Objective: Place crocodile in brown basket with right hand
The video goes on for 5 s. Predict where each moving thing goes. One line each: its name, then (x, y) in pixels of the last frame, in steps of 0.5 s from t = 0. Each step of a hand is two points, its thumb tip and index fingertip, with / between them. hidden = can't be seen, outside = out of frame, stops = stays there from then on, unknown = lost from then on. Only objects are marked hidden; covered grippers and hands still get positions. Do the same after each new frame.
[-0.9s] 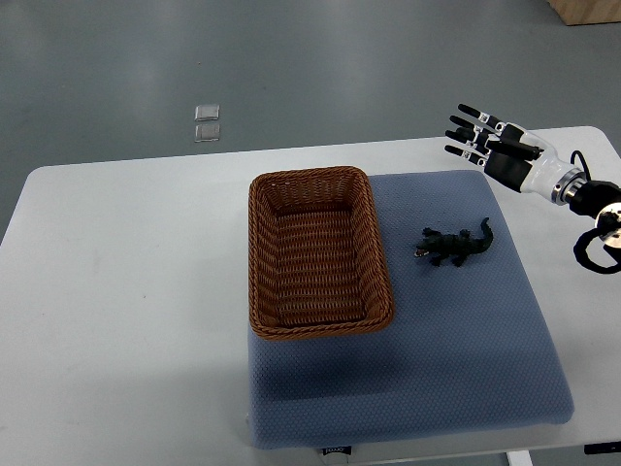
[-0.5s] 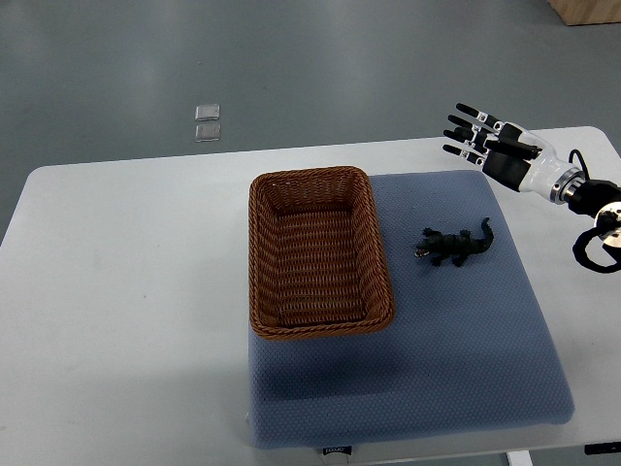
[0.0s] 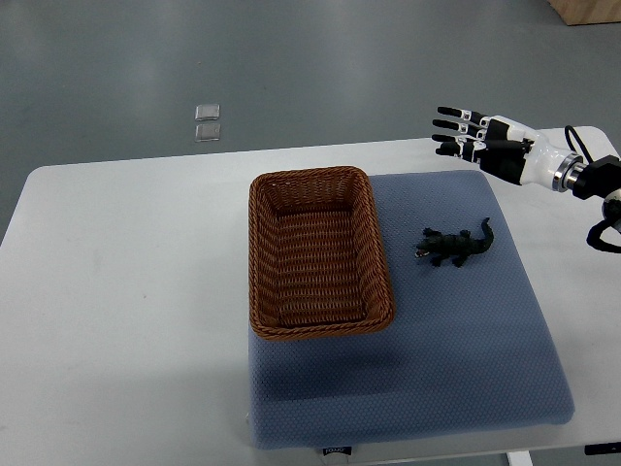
dark green toy crocodile: (455, 244) (455, 244) (455, 244) (455, 244) (455, 244) (455, 244) (454, 242) (451, 235) (447, 227) (442, 218) (432, 206)
right robot hand: (476, 147)/(439, 110) (447, 166)/(433, 107) (441, 220)/(393, 157) (461, 257)/(395, 216) (479, 256)/(415, 221) (472, 261)/(410, 228) (472, 257)/(411, 226) (469, 248)/(416, 221) (466, 238)/(420, 215) (462, 229)/(421, 207) (453, 220)/(414, 195)

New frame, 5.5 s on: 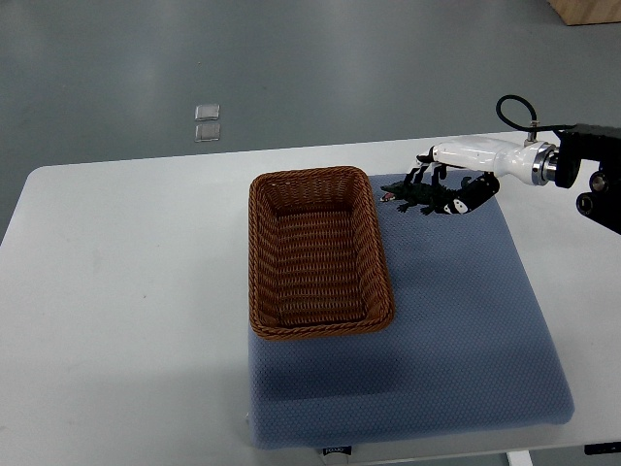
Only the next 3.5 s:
dark green toy crocodile: (423, 194) (365, 201) (321, 215) (316, 241) (321, 257) stops
right robot hand: (443, 211)/(407, 183) (391, 216)/(351, 191) (349, 227)/(308, 204) (346, 242)/(293, 204) (370, 234)/(311, 185) (413, 200)/(366, 158) (456, 166)/(420, 132) (482, 146)/(453, 116)

